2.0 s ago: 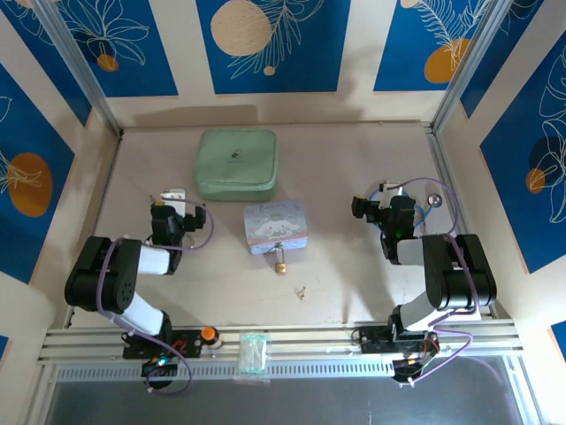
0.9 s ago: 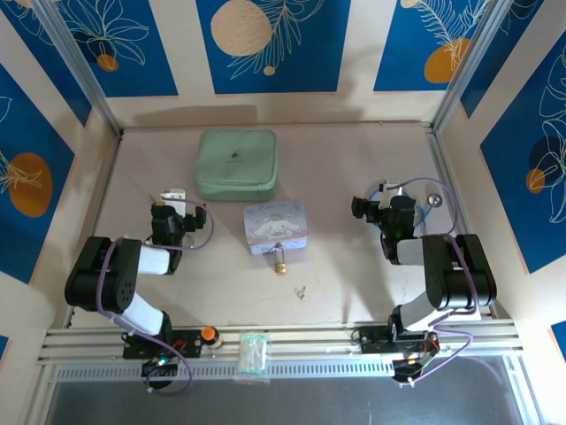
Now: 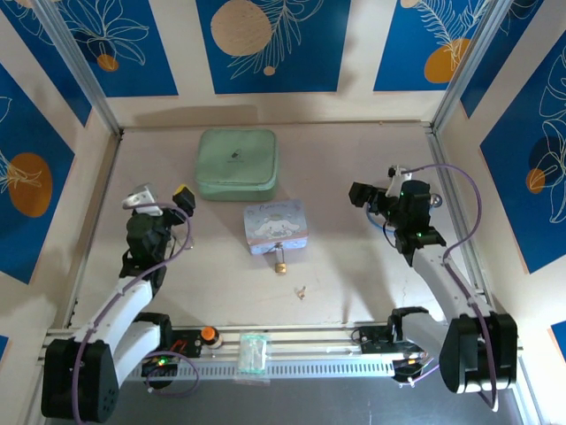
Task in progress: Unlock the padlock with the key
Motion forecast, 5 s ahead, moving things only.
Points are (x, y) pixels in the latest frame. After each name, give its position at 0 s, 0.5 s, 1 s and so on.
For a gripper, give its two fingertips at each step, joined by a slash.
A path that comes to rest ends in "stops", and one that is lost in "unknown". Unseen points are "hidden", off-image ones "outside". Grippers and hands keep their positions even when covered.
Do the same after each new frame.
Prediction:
robot's left gripper: (154, 197)/(182, 187) (198, 218)/(222, 209) (234, 246)/(261, 243) (246, 253)/(274, 253) (249, 253)/(276, 253) (251, 254)/(278, 253) (251, 256)/(278, 254) (252, 256)/(278, 253) (265, 259)/(284, 254) (279, 279)/(289, 260) (296, 273)/(293, 247)
robot's right gripper: (356, 185)/(383, 189) (318, 241)/(346, 243) (302, 286)/(323, 283) (299, 294)/(317, 291) (307, 297)/(324, 294) (298, 292)/(314, 288) (302, 294)/(314, 290) (308, 292)/(310, 291) (312, 289)/(312, 289) (308, 275)/(308, 275) (291, 260)/(291, 260)

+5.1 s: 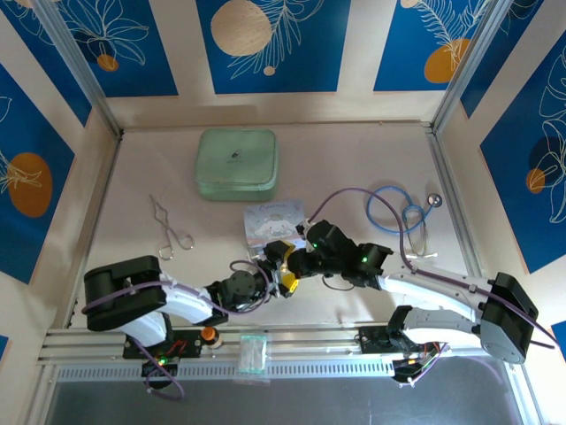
small metal key: hidden hidden hidden hidden hidden hidden hidden hidden (281, 254) (276, 245) (280, 241)
robot's left gripper: (297, 271)/(293, 247) (295, 264)/(292, 251) (290, 263)/(289, 255) (283, 265)/(283, 264) (285, 265)/(285, 258) (289, 272)/(287, 255) (290, 263)/(289, 259) (287, 263)/(287, 263) (270, 242)/(270, 242) (278, 228)/(278, 228) (282, 226)/(282, 226)
robot's right gripper: (289, 261)/(290, 261) (289, 267)/(289, 267) (288, 267)/(288, 267) (290, 264)/(290, 264) (292, 268)/(292, 267) (289, 266)/(289, 266) (289, 268)/(290, 268) (289, 268)/(290, 268) (285, 251)/(293, 254) (279, 244)/(281, 243) (283, 239)/(283, 238)

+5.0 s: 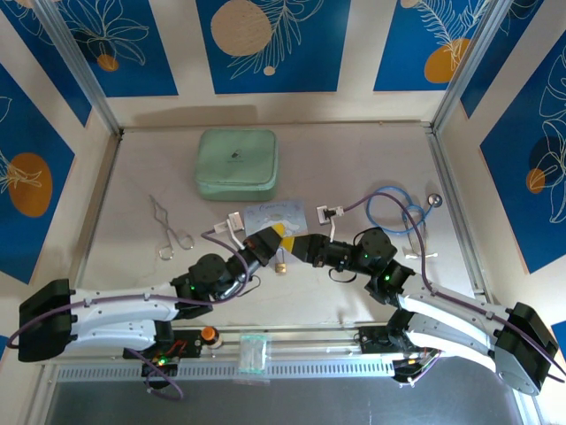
small metal key: (280, 241) (281, 236) (280, 233) (279, 235) (278, 236) (278, 234) (279, 234) (285, 239) (296, 249) (305, 257) (306, 261)
robot's left gripper: (282, 226)/(282, 226) (284, 224)/(284, 224) (281, 222)/(281, 221) (275, 226)/(277, 225) (276, 230)/(276, 230) (277, 226)/(277, 226) (278, 224)/(278, 224) (250, 233)/(265, 224) (247, 254)/(273, 253) (267, 256)/(286, 256) (274, 260)/(286, 260)
robot's right gripper: (283, 239)/(283, 238) (283, 237)/(283, 236) (282, 234)/(282, 234) (282, 235)/(282, 235) (281, 238)/(283, 238) (281, 234)/(282, 234) (280, 233)/(280, 233) (291, 241)/(291, 241) (309, 256)/(309, 256) (311, 257)/(311, 257) (313, 261)/(313, 262)

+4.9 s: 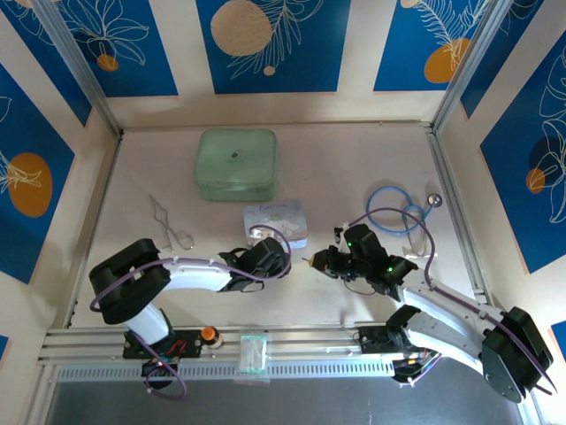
small metal key: (307, 260) (304, 263) (302, 264) stops
robot's left gripper: (272, 261)/(286, 261) (280, 259)/(285, 258) (280, 258)/(282, 257) (281, 255)/(281, 255) (283, 253)/(283, 253) (283, 252)/(283, 252) (282, 251)/(282, 250) (281, 250)/(281, 250) (286, 252)/(286, 252) stops
robot's right gripper: (313, 261)/(313, 261) (309, 265)/(310, 265) (308, 275)/(308, 275) (306, 270)/(306, 270) (305, 268)/(305, 268) (302, 266)/(302, 266) (299, 265)/(299, 265) (299, 263)/(299, 263) (304, 262)/(304, 262) (306, 259)/(306, 259) (300, 261)/(300, 261)

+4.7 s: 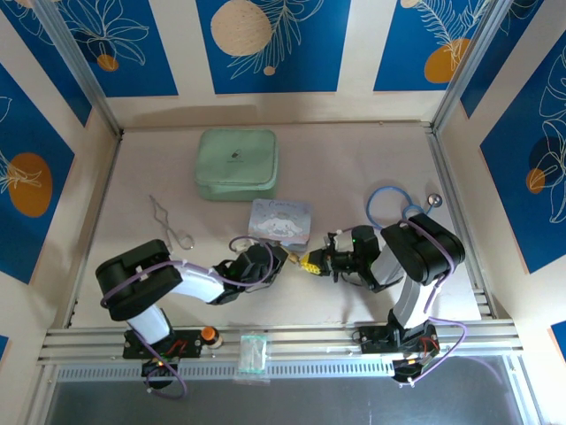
robot's left gripper: (287, 254)/(287, 254) (285, 254)/(285, 254) (286, 258)/(289, 253) (286, 258)/(291, 251) (294, 263)/(300, 255) (294, 257)/(298, 253) (292, 257)/(293, 255) stops
robot's right gripper: (302, 261)/(302, 262) (297, 262)/(298, 262) (299, 265)/(299, 265) (297, 265)/(297, 266) (300, 264)/(300, 264) (301, 264)/(301, 264) (299, 261)/(303, 267) (305, 262)/(317, 262) (298, 274)/(305, 269) (295, 270)/(300, 267) (295, 269)/(298, 267)

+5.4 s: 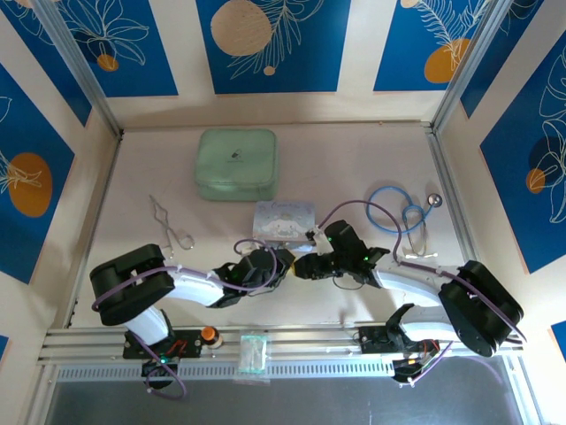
small metal key: (294, 267) (295, 267) (293, 273) (286, 282) hidden hidden hidden hidden hidden hidden hidden
robot's left gripper: (293, 259)/(294, 257) (293, 261)/(294, 259) (289, 265)/(291, 263) (279, 270)/(281, 269) (264, 268)/(267, 268) (259, 269)/(264, 270) (260, 271)/(269, 274) (265, 272)/(274, 275) (267, 276)/(277, 279) (270, 278)/(279, 281) (274, 278)/(282, 281)
robot's right gripper: (295, 268)/(301, 268) (301, 265)/(309, 266) (311, 262)/(323, 264) (313, 252)/(327, 255) (310, 250)/(324, 253) (309, 252)/(323, 255) (310, 249)/(323, 253) (313, 250)/(326, 254) (315, 253)/(328, 257) (316, 254)/(329, 258) (317, 257)/(331, 261)

